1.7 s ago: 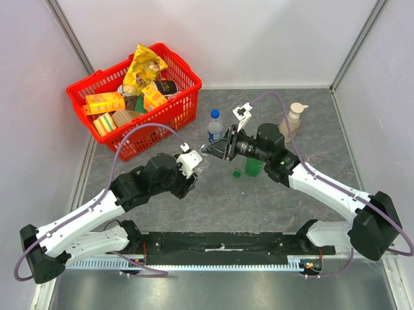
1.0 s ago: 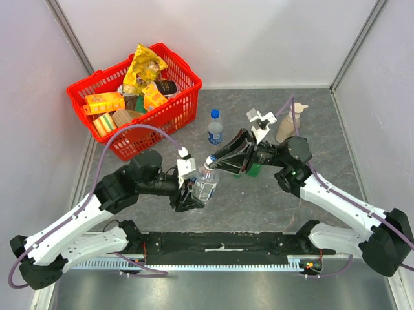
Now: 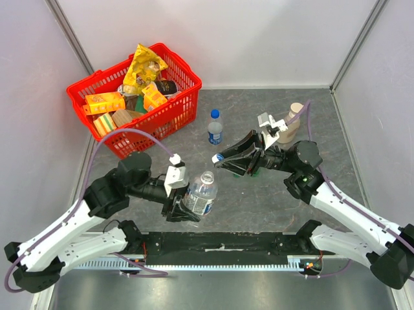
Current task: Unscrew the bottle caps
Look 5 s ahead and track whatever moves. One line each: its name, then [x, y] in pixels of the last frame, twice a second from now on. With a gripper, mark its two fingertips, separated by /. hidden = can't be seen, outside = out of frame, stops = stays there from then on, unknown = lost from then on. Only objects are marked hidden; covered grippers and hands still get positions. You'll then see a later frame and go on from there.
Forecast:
clear water bottle: [200, 197] [188, 174] [184, 156] [179, 159] [183, 161] [188, 163] [187, 161] [188, 163] [194, 166] [212, 158] [216, 157]
white and blue cap: [217, 158] [210, 160] [209, 172] [207, 183] hidden hidden hidden [218, 191] stops
solid blue cap: [215, 114] [215, 114] [215, 114] [215, 114] [215, 114] [215, 114] [215, 114] [215, 114] [215, 113] [216, 109] [216, 104]
robot's left gripper: [202, 203]/[200, 218] [193, 175]/[198, 189] [181, 159]/[193, 166] [177, 159]/[189, 164] [180, 163]/[191, 168] [184, 166]/[195, 171] [185, 164]/[196, 168] [187, 168]/[198, 170] [186, 177]/[202, 181] [184, 181]/[202, 186] [182, 179]/[200, 184]
robot's right gripper: [215, 161]/[215, 155] [208, 163]/[210, 158] [207, 175]/[209, 171] [205, 189]/[208, 185] [211, 193]/[214, 190] [214, 194]/[218, 190] [210, 197]/[222, 187] [208, 196]/[223, 184] [205, 190]/[221, 177] stops

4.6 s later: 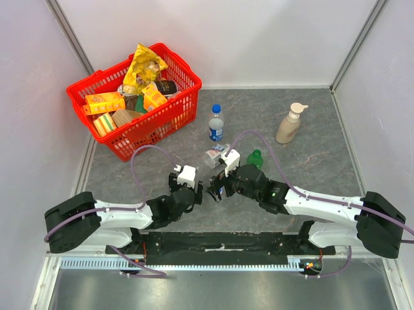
Pepsi bottle with blue label: [216, 123] [217, 120] [217, 117] [217, 115] [217, 115] [217, 115] [218, 114] [227, 102] [238, 88] [242, 114] [237, 128]
solid blue cap: [216, 108] [216, 103] [216, 98] [215, 95] [215, 95] [215, 95] [215, 94] [224, 77] [235, 57] [234, 81] [227, 93]
robot's left gripper: [184, 181]/[201, 186] [181, 178]/[199, 182] [175, 170]/[193, 174] [165, 159]/[185, 164] [151, 161]/[170, 168] [149, 166]/[169, 173] [150, 167]/[169, 174] [148, 165]/[170, 172] [176, 159]/[198, 170] [210, 142]/[228, 157] [220, 131]/[227, 142]
robot's right gripper: [206, 188]/[222, 174] [207, 188]/[223, 174] [207, 162]/[226, 151] [208, 121]/[229, 115] [212, 114]/[231, 111] [209, 115]/[226, 113] [215, 122]/[225, 121] [223, 112]/[233, 111] [235, 99]/[246, 99] [242, 129]/[251, 126] [239, 143]/[245, 138]

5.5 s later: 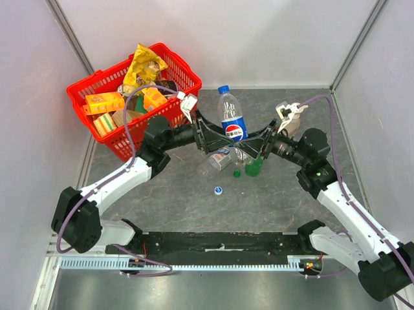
Pepsi bottle with blue label: [234, 128] [231, 130] [230, 130] [229, 131] [217, 132] [194, 141] [188, 160] [185, 169] stops
solid blue cap: [224, 89] [221, 94] [222, 93] [219, 94] [211, 96] [197, 113] [199, 132] [200, 141] stops
robot's left gripper: [228, 132]/[233, 141] [235, 128]/[238, 136] [242, 131]/[243, 137] [241, 132]/[242, 137] [226, 130]/[230, 138] [199, 149]/[204, 156] [188, 171]/[194, 177] stops
robot's right gripper: [235, 143]/[239, 138] [233, 146]/[237, 142] [233, 146]/[236, 141] [231, 148]/[236, 141] [230, 151]/[236, 140] [228, 150]/[235, 140] [220, 151]/[228, 144] [204, 145]/[210, 142] [198, 145]/[203, 143] [197, 144]/[200, 143] [195, 141]/[200, 140]

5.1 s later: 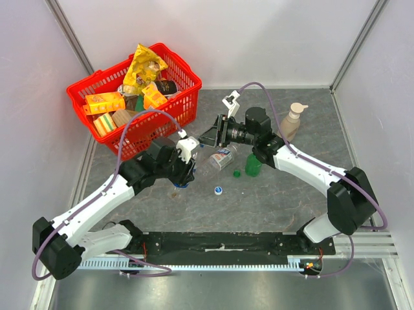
Pepsi bottle with blue label: [185, 169] [185, 170] [185, 172] [192, 179] [195, 189] [196, 192] [197, 187] [197, 181] [186, 172] [178, 165] [177, 166]
solid blue cap: [200, 141] [200, 143] [200, 145] [206, 152] [211, 161] [215, 165] [217, 162] [218, 157] [205, 146] [196, 138] [194, 138]
robot's left gripper: [187, 172]/[193, 178] [187, 172]/[193, 178] [187, 173]/[193, 180] [196, 181]/[199, 189] [201, 195]/[200, 203] [205, 201]/[200, 209] [205, 200]/[201, 208] [203, 185]/[204, 193] [191, 173]/[195, 180] [179, 164]/[185, 170] [178, 164]/[184, 170]
robot's right gripper: [195, 141]/[200, 140] [196, 141]/[199, 141] [197, 143]/[199, 142] [203, 150]/[203, 146] [209, 162]/[208, 157] [217, 172]/[213, 165] [220, 178]/[213, 164] [211, 172]/[205, 148] [204, 148]/[213, 134] [199, 141]/[212, 135] [193, 139]/[200, 138]

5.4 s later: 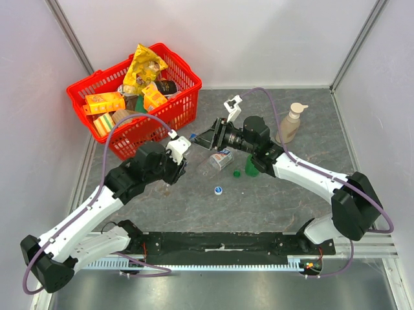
Pepsi bottle with blue label: [176, 166] [176, 166] [176, 166] [180, 168] [188, 175] [194, 185] [195, 192] [193, 188] [188, 179] [183, 170] [181, 165]
solid blue cap: [193, 138] [194, 137] [194, 137] [197, 140] [204, 150] [211, 160] [212, 167] [208, 165] [204, 154] [200, 143] [199, 138]
robot's left gripper: [179, 165]/[184, 170] [179, 165]/[185, 171] [180, 165]/[186, 170] [182, 167]/[187, 173] [192, 176]/[195, 183] [200, 192]/[200, 200] [204, 198]/[201, 206] [199, 194]/[197, 204] [194, 178]/[196, 187] [185, 166]/[190, 172] [184, 166]/[189, 171]
robot's right gripper: [191, 140]/[197, 139] [191, 139]/[196, 138] [193, 137]/[196, 137] [194, 140]/[197, 139] [200, 148]/[200, 145] [210, 164]/[207, 158] [214, 168]/[210, 162] [228, 176]/[218, 146] [211, 144]/[216, 127] [199, 138]/[210, 132] [197, 136]/[205, 134]

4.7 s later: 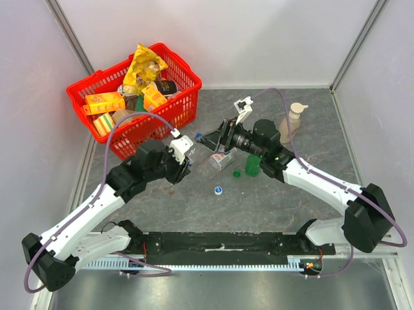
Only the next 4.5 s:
Pepsi bottle with blue label: [181, 165] [181, 166] [181, 166] [188, 172] [193, 184] [194, 194] [188, 200] [185, 185] [178, 159] [177, 150]
solid blue cap: [199, 138] [199, 138] [199, 138] [204, 146] [211, 158] [215, 166] [219, 162] [220, 152] [224, 159] [230, 175]
robot's left gripper: [184, 165]/[190, 171] [184, 166]/[189, 171] [184, 166]/[190, 171] [190, 173]/[194, 180] [199, 187]/[199, 195] [202, 200]/[199, 208] [200, 201]/[196, 210] [196, 189]/[195, 198] [187, 157]/[192, 164] [182, 146]/[188, 150]
robot's right gripper: [197, 139]/[208, 135] [197, 137]/[202, 136] [198, 138]/[201, 137] [201, 143]/[202, 140] [210, 160]/[207, 153] [215, 171]/[211, 164] [217, 168]/[213, 160] [219, 151]/[219, 144] [220, 162]/[223, 157] [228, 176]/[232, 172]

